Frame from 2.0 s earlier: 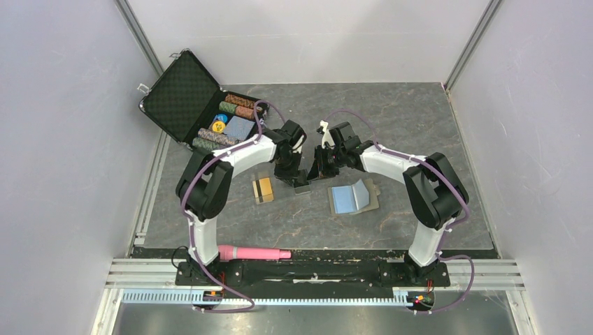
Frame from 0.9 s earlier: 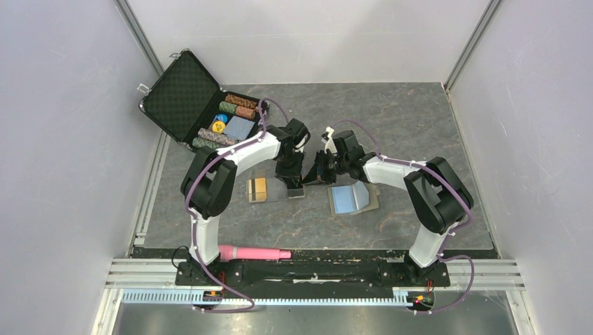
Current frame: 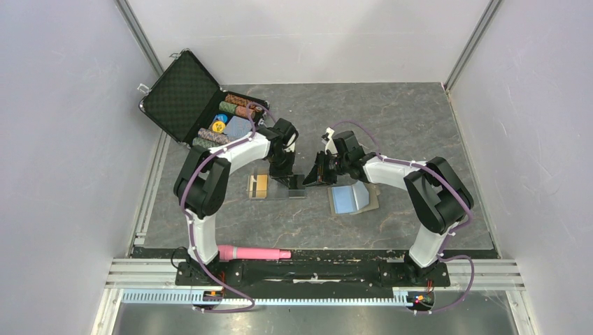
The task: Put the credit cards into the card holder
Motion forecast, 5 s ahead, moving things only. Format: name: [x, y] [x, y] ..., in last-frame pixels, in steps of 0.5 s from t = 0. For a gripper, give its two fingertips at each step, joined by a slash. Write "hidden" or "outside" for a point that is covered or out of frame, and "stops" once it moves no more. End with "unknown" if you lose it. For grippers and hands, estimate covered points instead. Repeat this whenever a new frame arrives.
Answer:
robot's left gripper: [290, 185]/[290, 185] [292, 182]/[292, 182] [286, 181]/[298, 181] [278, 190]/[292, 190] [289, 190]/[289, 190] [290, 189]/[293, 189] [289, 189]/[295, 189] [290, 191]/[290, 191] [286, 189]/[297, 191] [291, 191]/[291, 191] [285, 188]/[290, 188]

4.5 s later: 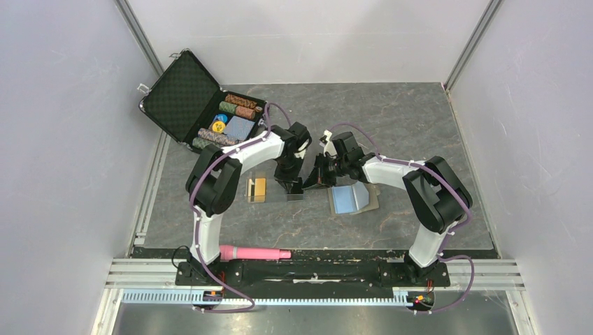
robot's left gripper: [291, 191]/[291, 191] [285, 188]/[290, 188] [292, 192]/[292, 192] [284, 188]/[292, 188] [283, 178]/[292, 177] [284, 185]/[289, 185] [287, 185]/[287, 185] [287, 185]/[289, 186] [289, 183]/[292, 184] stops

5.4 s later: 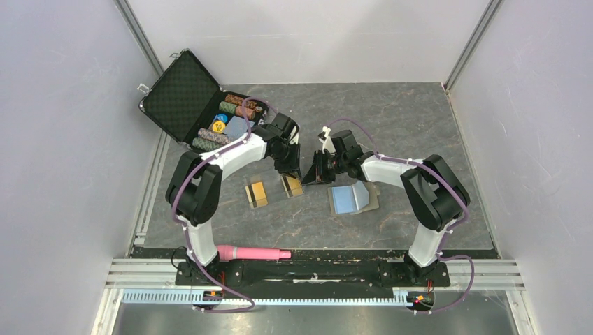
black credit card: [294, 174] [298, 169] [303, 164] [313, 158] [317, 156] [327, 163] [338, 170] [349, 178] [359, 193] [359, 199] [358, 192]
robot's left gripper: [297, 177]/[300, 177] [298, 179]/[298, 179] [293, 165]/[293, 165] [311, 159]/[311, 159] [309, 154]/[321, 153] [311, 154]/[316, 154] [307, 167]/[314, 167] [316, 191]/[324, 192] [322, 196]/[328, 198] [324, 202]/[329, 203] [325, 202]/[329, 203]
robot's right gripper: [303, 183]/[304, 183] [303, 183]/[305, 184] [300, 171]/[316, 174] [318, 162]/[324, 166] [317, 159]/[317, 159] [319, 163]/[319, 163] [337, 165]/[337, 165] [350, 183]/[350, 183] [360, 198]/[360, 198] [359, 204]/[359, 204] [359, 198]/[359, 198]

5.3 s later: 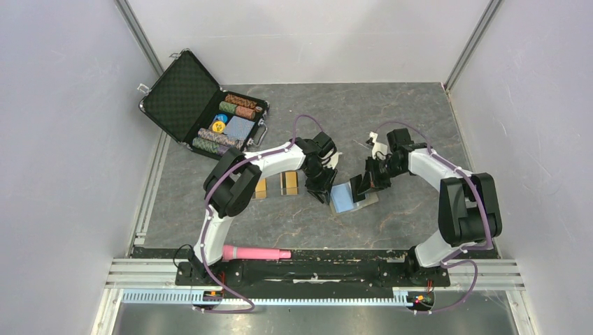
black credit card: [358, 188] [357, 191] [354, 194] [350, 196] [348, 198] [348, 199] [346, 200] [345, 202] [346, 203] [344, 203] [338, 202]
robot's right gripper: [358, 192]/[358, 192] [358, 195]/[358, 195] [355, 197]/[355, 197] [351, 199]/[351, 199] [347, 203]/[347, 203] [346, 204]/[351, 205] [343, 205]/[350, 206] [335, 206]/[340, 207] [334, 207]/[349, 207] [339, 206]/[353, 204] [336, 206]/[346, 207]

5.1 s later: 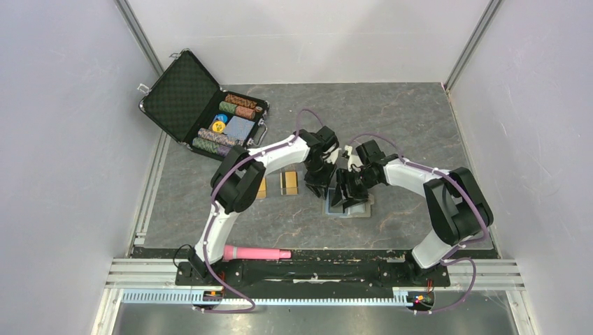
card holder with blue sleeves: [347, 204] [338, 199] [337, 199] [337, 200] [337, 201] [337, 202] [336, 201] stops
robot's left gripper: [321, 196]/[325, 198] [314, 184]/[322, 185] [321, 189]/[328, 188] [321, 193]/[329, 193] [318, 193]/[329, 193] [328, 192]/[333, 192] [329, 193]/[329, 193] [332, 191]/[340, 191] [344, 201]/[352, 201] [339, 177]/[347, 176] [280, 159]/[288, 153]
robot's right gripper: [332, 205]/[343, 206] [324, 197]/[335, 200] [331, 196]/[336, 197] [338, 204]/[339, 204] [338, 204]/[338, 204] [337, 204]/[337, 204] [339, 197]/[340, 197] [352, 186]/[352, 186] [355, 186]/[355, 186] [351, 179]/[353, 179] [313, 175]/[318, 174]

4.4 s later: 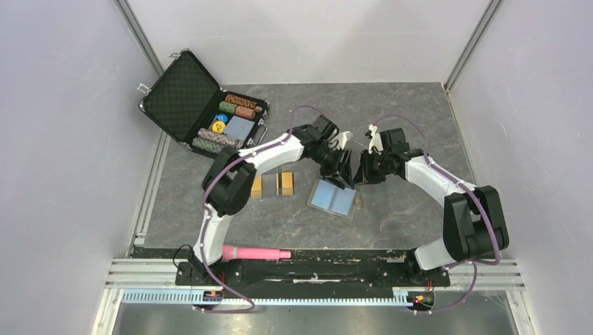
gold credit card with black stripe: [284, 183] [284, 183] [286, 183] [287, 183] [289, 183] [289, 183] [290, 183] [291, 181] [290, 181] [289, 173] [309, 167]
robot's left gripper: [344, 187]/[353, 187] [291, 159]/[298, 153] [262, 175]/[273, 171] [272, 185]/[279, 184] [283, 187]/[283, 187] [282, 187]/[286, 187] [285, 183]/[286, 183] [292, 179]/[295, 179] [291, 182]/[292, 182] [288, 175]/[288, 175] [307, 169]/[307, 169]
robot's right gripper: [353, 182]/[355, 182] [323, 174]/[326, 174] [294, 182]/[302, 181] [294, 186]/[298, 186] [295, 186]/[298, 186] [295, 186]/[298, 186] [296, 186]/[298, 186] [296, 186]/[298, 186] [296, 186]/[298, 186] [294, 177]/[304, 175] [324, 171]/[336, 172]

